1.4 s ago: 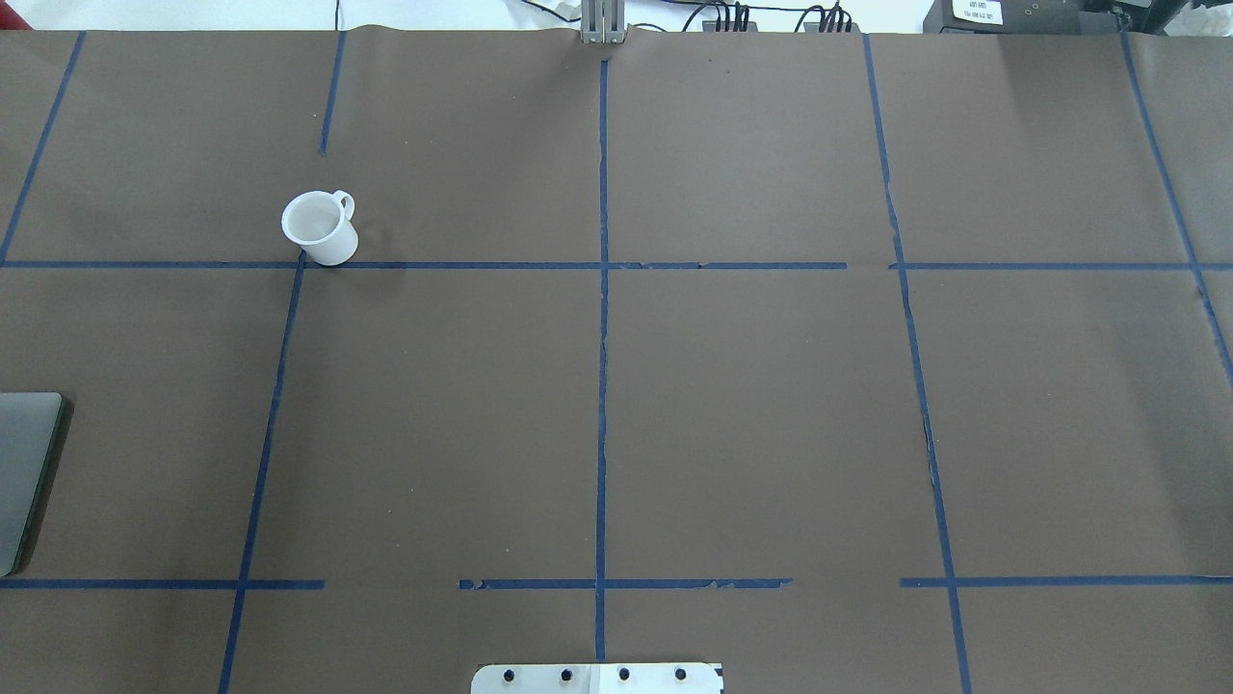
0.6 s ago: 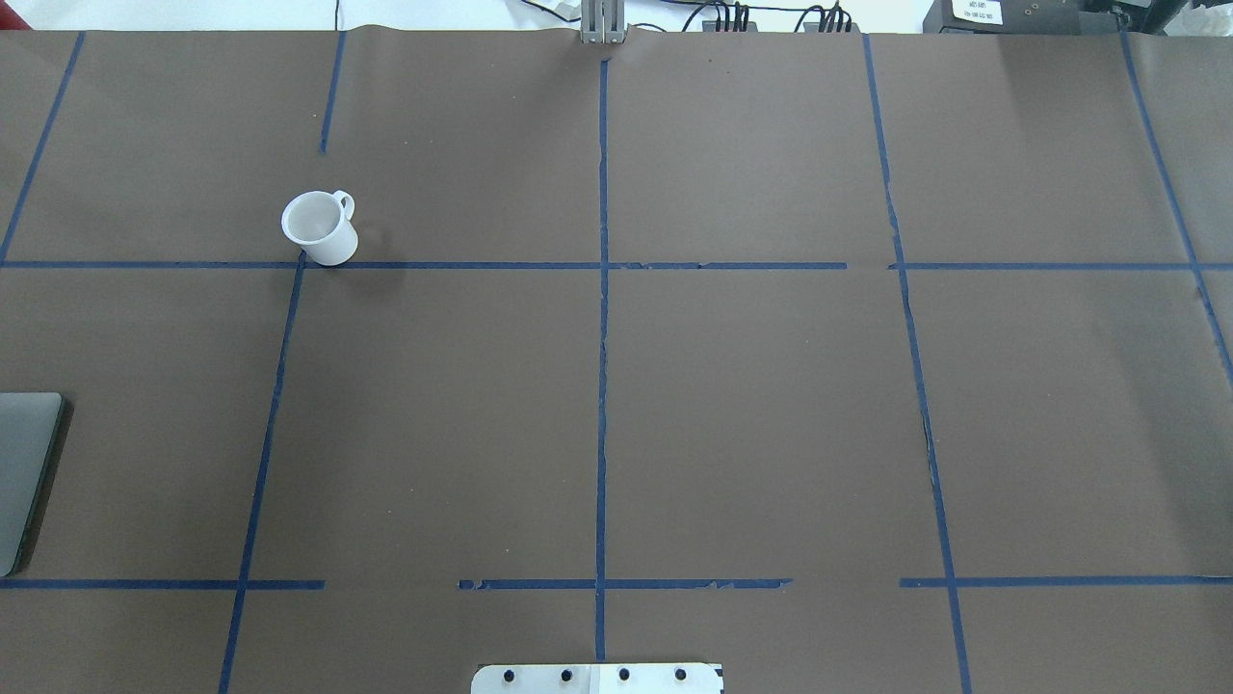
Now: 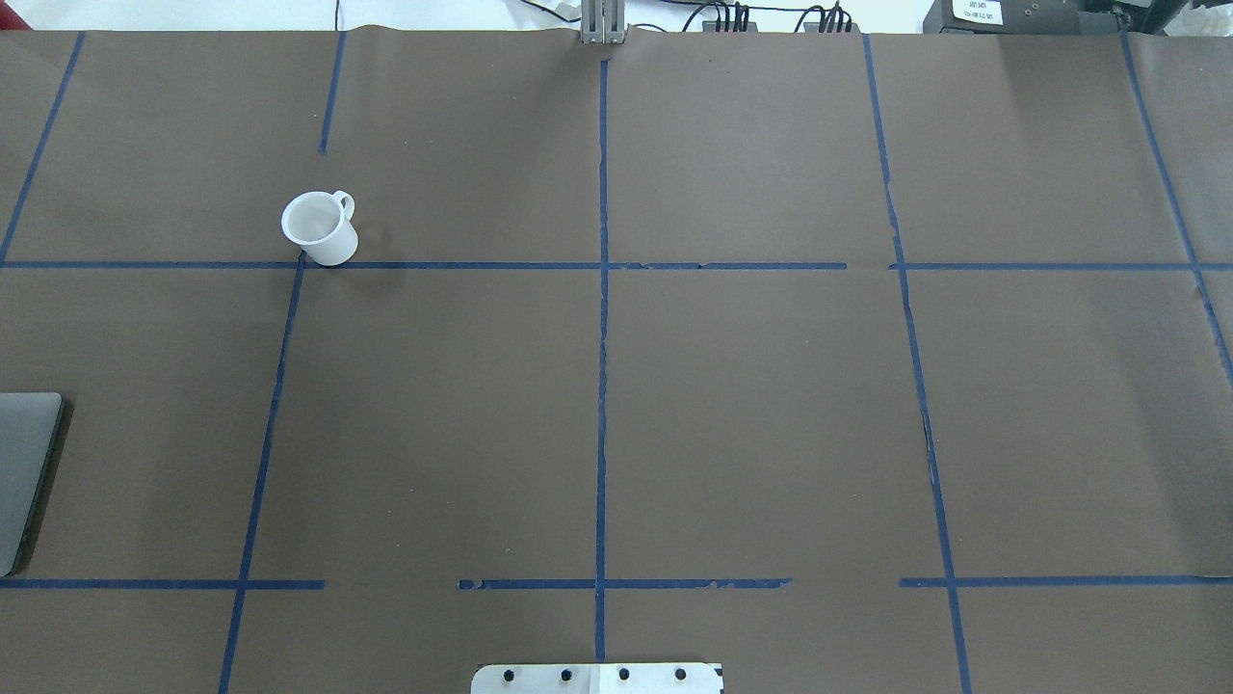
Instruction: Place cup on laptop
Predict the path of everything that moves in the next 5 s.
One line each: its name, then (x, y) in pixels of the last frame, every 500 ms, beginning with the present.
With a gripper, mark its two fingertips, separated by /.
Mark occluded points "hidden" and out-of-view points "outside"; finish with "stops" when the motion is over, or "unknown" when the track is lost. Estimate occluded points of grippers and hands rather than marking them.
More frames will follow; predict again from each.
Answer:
white cup: (322, 227) (322, 227) (322, 227) (322, 227) (322, 227) (322, 227) (322, 227) (317, 216) (256, 180) (109, 155) hidden
robot's left gripper: outside (81, 191)/(157, 207) (215, 198)/(286, 207) (275, 163)/(343, 172) (291, 160)/(353, 169) (310, 190)/(370, 200) (316, 198)/(370, 207) (342, 202)/(352, 204) (286, 139)/(297, 141) (129, 106)/(143, 107) outside

